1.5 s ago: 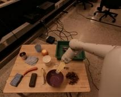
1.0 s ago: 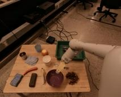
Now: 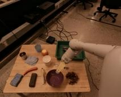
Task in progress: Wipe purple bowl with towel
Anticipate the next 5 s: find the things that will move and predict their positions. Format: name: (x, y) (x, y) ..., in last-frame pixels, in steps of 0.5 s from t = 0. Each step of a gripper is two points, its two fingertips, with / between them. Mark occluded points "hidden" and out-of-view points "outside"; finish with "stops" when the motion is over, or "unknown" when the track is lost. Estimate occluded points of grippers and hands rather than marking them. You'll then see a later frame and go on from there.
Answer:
robot's right gripper: (56, 72)/(59, 64) (57, 70)/(59, 62) (57, 63)/(60, 56) (52, 57)/(56, 48) (42, 54)/(45, 44) (39, 53)/(40, 40) (38, 52)/(39, 38) (34, 49)/(34, 37) (30, 51)/(28, 40) (29, 56)/(27, 45) (30, 58)/(28, 48)

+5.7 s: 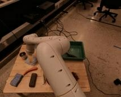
light blue towel: (32, 60) (32, 61) (31, 61) (32, 60) (33, 56) (32, 53) (32, 59) (37, 66) (46, 70) (46, 70) (47, 71)
robot's right gripper: (29, 62)/(27, 53) (30, 65)/(29, 56) (31, 64)/(31, 59) (31, 61)/(31, 61) (32, 56)/(32, 56) (32, 52)/(32, 51) (31, 58)/(31, 58) (38, 66)/(38, 65) (46, 69)/(47, 68) (46, 70)/(46, 69) (47, 71)/(47, 70)

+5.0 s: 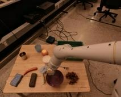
light blue towel: (47, 71) (50, 74) (53, 76) (53, 78) (53, 80) (55, 81) (57, 79) (58, 76) (56, 73) (53, 74) (51, 77)
robot's right gripper: (47, 71)/(47, 70) (50, 74)/(50, 73) (53, 76)/(53, 75) (54, 79)/(54, 78) (53, 81)/(53, 80) (56, 82)/(56, 81) (58, 80)/(58, 79) (59, 76)/(59, 75) (56, 73)/(56, 72) (50, 71)/(51, 71) (47, 76)/(47, 75)

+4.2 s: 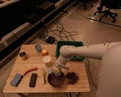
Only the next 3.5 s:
light blue towel: (55, 72) (52, 75) (50, 78) (49, 81) (54, 85) (56, 83) (58, 81) (59, 79)
robot's right gripper: (54, 71)/(54, 71) (48, 73)/(48, 72) (47, 77)/(47, 76) (49, 81)/(49, 80) (54, 85)/(54, 84) (58, 84)/(58, 83) (60, 81)/(60, 80) (59, 78)/(59, 78)

